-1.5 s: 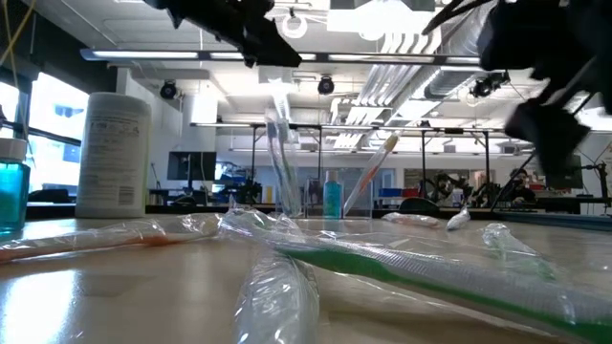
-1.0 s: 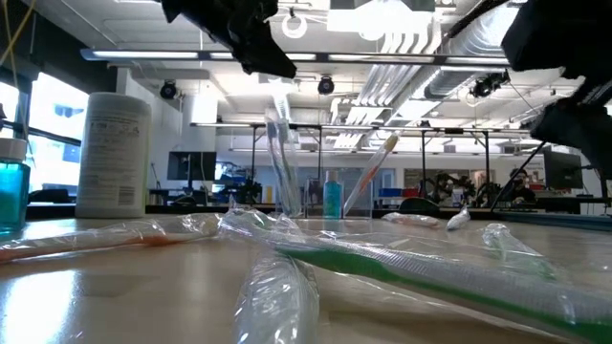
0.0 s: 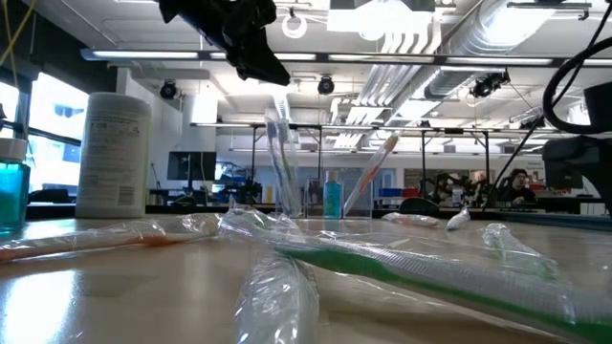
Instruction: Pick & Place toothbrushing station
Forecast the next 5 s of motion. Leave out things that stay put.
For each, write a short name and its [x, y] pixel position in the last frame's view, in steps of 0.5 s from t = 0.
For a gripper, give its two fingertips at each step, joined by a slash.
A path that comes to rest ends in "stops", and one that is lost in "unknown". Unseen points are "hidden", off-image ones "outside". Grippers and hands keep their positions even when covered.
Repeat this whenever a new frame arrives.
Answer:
wrapped dark purple toothbrush: hidden hidden hidden [606, 252] [543, 161] [463, 86] [413, 54] [388, 47] [372, 46] stops
robot's left gripper: [286, 84]/[287, 80] [286, 84]/[287, 80] [285, 86]/[285, 81] [283, 86]/[283, 80] [292, 72]/[289, 62] [318, 61]/[314, 46] [333, 66]/[332, 30] [343, 52]/[341, 11] [347, 84]/[351, 50] [346, 80]/[348, 62] [346, 74]/[347, 71]
robot's right gripper: outside outside outside outside [547, 181]/[542, 178] [444, 74]/[442, 71] [406, 60]/[404, 56] [384, 53]/[382, 49] [370, 49]/[368, 45] [369, 55]/[367, 50] [370, 51]/[368, 44]

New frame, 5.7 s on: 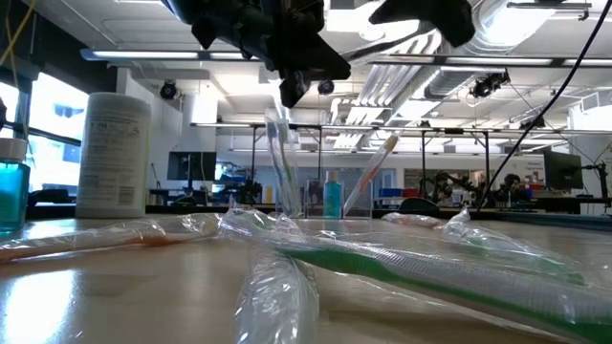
wrapped dark purple toothbrush: [373, 49] [359, 29] hidden hidden hidden hidden hidden hidden hidden hidden [383, 131]
robot's left gripper: [345, 76]/[345, 74] [342, 58]/[343, 57] outside outside outside outside outside [338, 34]/[339, 16] [277, 48]/[280, 35] [256, 40]/[257, 26] [250, 46]/[251, 32]
robot's right gripper: [371, 21]/outside outside outside outside outside outside outside outside [454, 80]/[455, 80] [397, 116]/[398, 116] [383, 121]/[384, 122]

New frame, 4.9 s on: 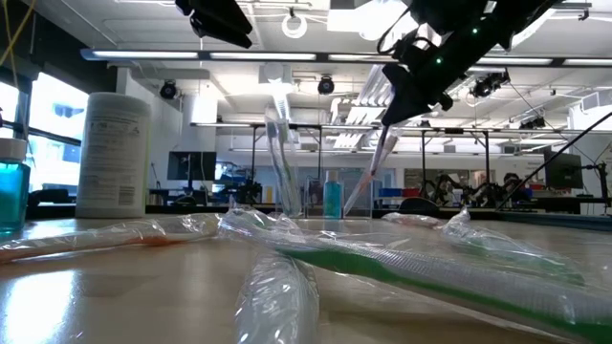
wrapped dark purple toothbrush: [384, 131] [377, 129] [367, 149] [363, 163] [362, 168] [355, 172] [348, 176] stops
robot's left gripper: [250, 46]/[251, 32] [250, 46]/[251, 32] [249, 47]/[250, 34] [248, 48]/[249, 34] [249, 47]/[249, 33] [249, 47]/[249, 33] [248, 48]/[248, 34] [243, 56]/[243, 43] [259, 77]/[259, 64] [262, 83]/[263, 71] [262, 83]/[263, 71]
robot's right gripper: [384, 123]/[385, 123] [377, 123]/[378, 123] [368, 144]/[369, 144] [362, 152]/[363, 152] [362, 154]/[366, 156] [360, 152]/[374, 158] [357, 147]/[371, 157] [394, 94]/[397, 112] [470, 123]/[473, 138] [475, 172]/[468, 171] [474, 212]/[460, 206]

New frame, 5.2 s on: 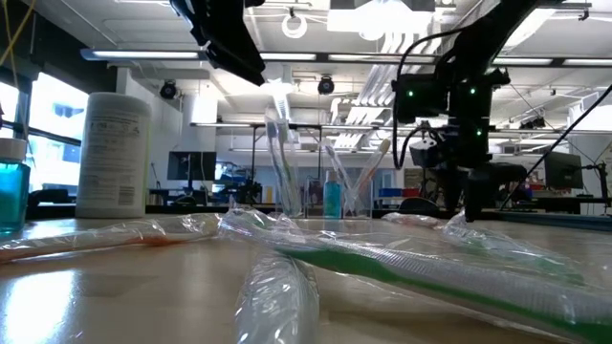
wrapped blue toothbrush: [459, 220] [459, 220] [463, 220] [486, 211] [485, 179] [444, 142] [392, 107] [387, 96] [377, 81] [370, 71] [372, 68]
wrapped red and white toothbrush: [412, 220] [412, 220] [397, 218] [389, 218] stops
robot's left gripper: [262, 84]/[263, 71] [260, 84]/[260, 70] [260, 84]/[259, 69] [260, 91]/[256, 80] [274, 103]/[261, 102] [302, 92]/[283, 111] [324, 43]/[305, 77] [338, 30]/[318, 66] [337, 45]/[321, 77] [334, 51]/[323, 72] [324, 68]/[324, 69]
robot's right gripper: [468, 220]/[453, 211] [470, 235]/[453, 228] [471, 235]/[469, 235] [494, 221]/[493, 220] [485, 177]/[485, 177] [427, 135]/[427, 135] [388, 103]/[388, 103] [378, 89]/[378, 89] [366, 68]/[366, 68] stops

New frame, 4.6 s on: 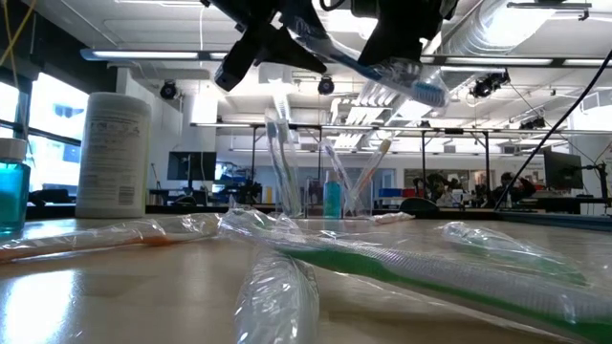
wrapped blue toothbrush: [370, 71] [373, 68] [367, 75] [362, 75] hidden hidden hidden hidden hidden [342, 4] [347, 6]
robot's left gripper: [332, 54]/[325, 69] [324, 68]/[323, 69] [318, 75]/[317, 76] [315, 79]/[314, 80] [293, 33]/[293, 34] outside outside [314, 3]/[314, 2] [333, 25]/[333, 25] [357, 37]/[357, 36] [357, 40]/[357, 39]
robot's right gripper: [364, 66]/[364, 67] [359, 62]/[359, 62] [358, 59]/[357, 61] [361, 35]/[363, 65] [434, 12]/[430, 37] [400, 42]/[399, 62] outside outside outside outside outside

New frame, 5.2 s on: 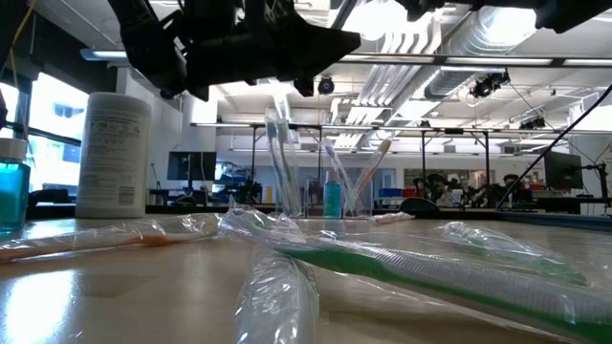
wrapped blue toothbrush: [348, 7] [362, 11] [374, 52] [381, 93] [369, 131] [362, 150] [360, 157] [358, 164] [349, 173] stops
robot's left gripper: [357, 44]/[357, 43] [359, 62]/[354, 43] [352, 104]/[349, 76] [331, 114]/[332, 95] [298, 110]/[303, 96] [294, 112]/[299, 97] [291, 115]/[297, 100] [290, 117]/[296, 103] [289, 119]/[294, 105] [285, 120]/[291, 105] [246, 113]/[233, 89]
robot's right gripper: outside outside [376, 44]/[377, 45] [376, 84]/[377, 85] [365, 128]/[366, 128] [359, 145]/[360, 145] [361, 160]/[362, 160] [354, 164]/[365, 166] [351, 156]/[365, 159] [357, 139]/[370, 142] [363, 111]/[371, 119]

